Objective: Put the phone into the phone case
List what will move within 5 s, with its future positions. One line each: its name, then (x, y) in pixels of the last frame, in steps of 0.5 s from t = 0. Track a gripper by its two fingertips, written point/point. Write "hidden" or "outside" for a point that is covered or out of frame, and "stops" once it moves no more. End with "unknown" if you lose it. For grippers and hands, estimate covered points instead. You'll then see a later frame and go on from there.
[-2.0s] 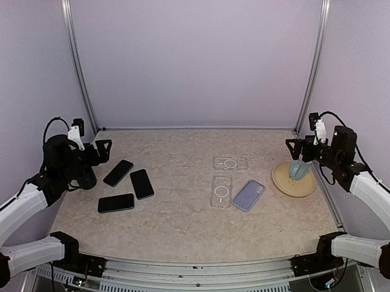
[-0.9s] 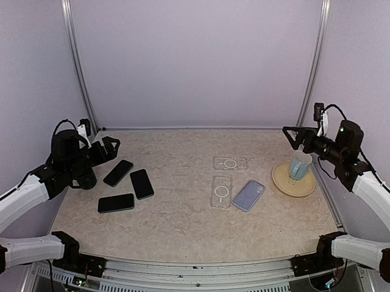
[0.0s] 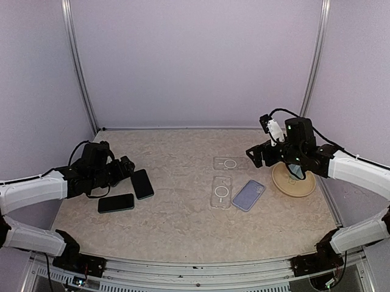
black phone: (142, 184) (142, 184) (142, 184) (142, 184) (145, 184) (155, 188) (158, 192) stops
robot's left gripper: (113, 174)/(133, 165) (124, 184)/(145, 177) (128, 181)/(149, 175) (128, 183)/(149, 177) (137, 177)/(157, 172) (153, 177)/(172, 173) (154, 177)/(174, 180) (155, 182)/(172, 194) (161, 181)/(177, 194) (160, 178)/(177, 190) (158, 180)/(174, 193)
robot's right gripper: (247, 152)/(267, 143) (246, 154)/(267, 144) (248, 153)/(270, 143) (246, 155)/(268, 144) (246, 156)/(267, 145) (243, 160)/(264, 149) (242, 161)/(262, 149) (240, 162)/(259, 151) stops

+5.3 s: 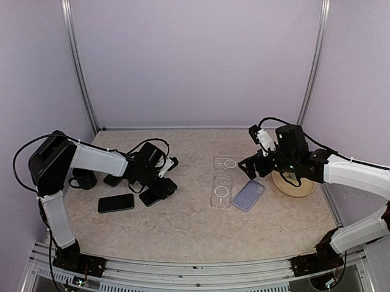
black phone: (158, 192) (159, 192) (159, 193) (166, 195) (177, 196) (188, 195) (193, 196) (195, 196) (195, 196) (195, 194) (195, 190)
robot's left gripper: (157, 179)/(172, 192) (161, 182)/(172, 192) (162, 181)/(173, 191) (169, 184)/(179, 196) (182, 182)/(192, 196) (194, 181)/(203, 198) (198, 181)/(208, 199) (201, 181)/(210, 200) (200, 181)/(209, 199) (200, 181)/(209, 199) (194, 170)/(210, 193)
robot's right gripper: (239, 165)/(258, 153) (239, 165)/(258, 153) (238, 166)/(258, 154) (231, 170)/(248, 159) (220, 173)/(234, 166) (213, 177)/(223, 174) (208, 181)/(216, 181) (203, 189)/(209, 190) (203, 191)/(205, 192) (203, 191)/(204, 191) (204, 186)/(205, 187)

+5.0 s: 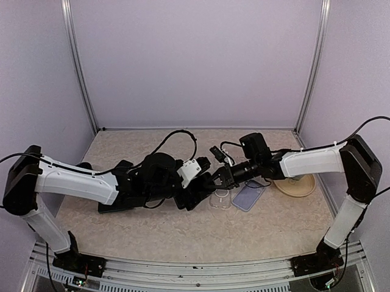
black phone: (194, 190) (209, 173) (219, 164) (220, 159) (217, 160) (215, 161) (214, 163) (213, 164) (208, 163) (192, 160) (180, 162)
robot's left gripper: (194, 170)/(210, 193) (179, 150)/(200, 160) (191, 157)/(208, 160) (200, 164)/(211, 161) (207, 163)/(211, 161) (206, 166)/(208, 164) (206, 167)/(207, 166) (207, 167)/(208, 167) (204, 170)/(205, 169) (186, 163)/(187, 163) (174, 165)/(175, 165)
robot's right gripper: (204, 186)/(205, 187) (219, 166)/(220, 166) (231, 164)/(232, 163) (234, 156)/(234, 155) (230, 158)/(231, 157) (230, 159)/(230, 159) (228, 161)/(228, 161) (227, 163)/(227, 163) (231, 163)/(234, 162) (236, 162)/(243, 159) (227, 176)/(234, 173)

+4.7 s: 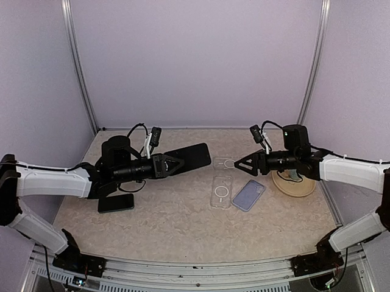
black phone: (186, 159) (177, 162) (170, 162) (161, 160) (158, 160) (157, 161) (154, 160) (153, 160) (161, 168) (182, 172) (199, 175)
clear phone case: (221, 192) (221, 192) (221, 192) (221, 192) (221, 193) (218, 192) (215, 190) (213, 188) stops
robot's left gripper: (182, 162)/(183, 162) (173, 166)/(174, 166) (167, 165)/(167, 165) (156, 161)/(157, 161) (155, 163)/(156, 162) (154, 163)/(155, 163) (153, 163)/(153, 162) (150, 162)/(151, 162) (157, 169)/(158, 169) (179, 176)/(179, 175) (197, 178)/(198, 178)
robot's right gripper: (236, 164)/(243, 161) (220, 181)/(227, 178) (209, 197)/(218, 192) (205, 206)/(215, 200) (200, 207)/(211, 201) (197, 205)/(209, 199) (191, 199)/(203, 193) (184, 189)/(197, 183) (206, 171)/(220, 169) (224, 175)/(240, 174) (226, 180)/(242, 179)

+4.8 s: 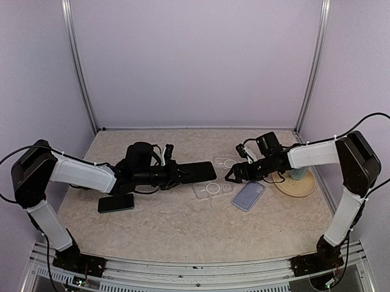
black phone: (196, 173) (203, 178) (207, 181) (209, 183) stops
robot's left gripper: (192, 175)/(193, 174) (202, 180)/(202, 179) (204, 183)/(205, 182) (204, 185)/(205, 184) (206, 183)/(207, 182) (206, 185)/(207, 184) (208, 185)/(209, 184) (206, 186)/(207, 184) stops
robot's right gripper: (226, 178)/(242, 177) (225, 177)/(239, 177) (224, 175)/(236, 176) (223, 178)/(235, 179) (222, 180)/(234, 181) (221, 181)/(233, 183) (218, 183)/(229, 184) (217, 184)/(228, 185) (215, 185)/(227, 185) stops

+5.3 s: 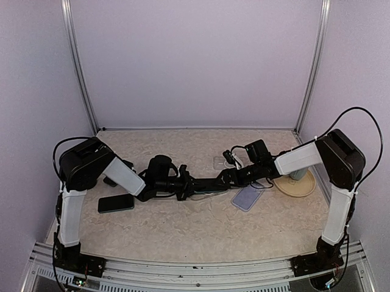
black phone: (210, 186) (210, 185) (208, 186) (206, 186) (206, 182) (209, 177) (212, 177) (215, 177) (216, 176) stops
clear phone case: (208, 189) (208, 189) (206, 189) (205, 190) (205, 186) (209, 179) (212, 179) (215, 179) stops
robot's left gripper: (204, 188)/(205, 187) (205, 188)/(205, 186) (203, 188)/(203, 187) (201, 188)/(202, 187) (202, 183)/(202, 182) (205, 180)/(205, 179) (208, 177)/(208, 176) (209, 180)/(209, 179) (210, 179)/(211, 178) stops
robot's right gripper: (212, 185)/(225, 185) (212, 185)/(225, 184) (211, 186)/(224, 184) (213, 181)/(225, 181) (220, 178)/(231, 179) (221, 177)/(229, 180) (221, 173)/(225, 178) (221, 172)/(223, 177) (220, 175)/(221, 179) stops

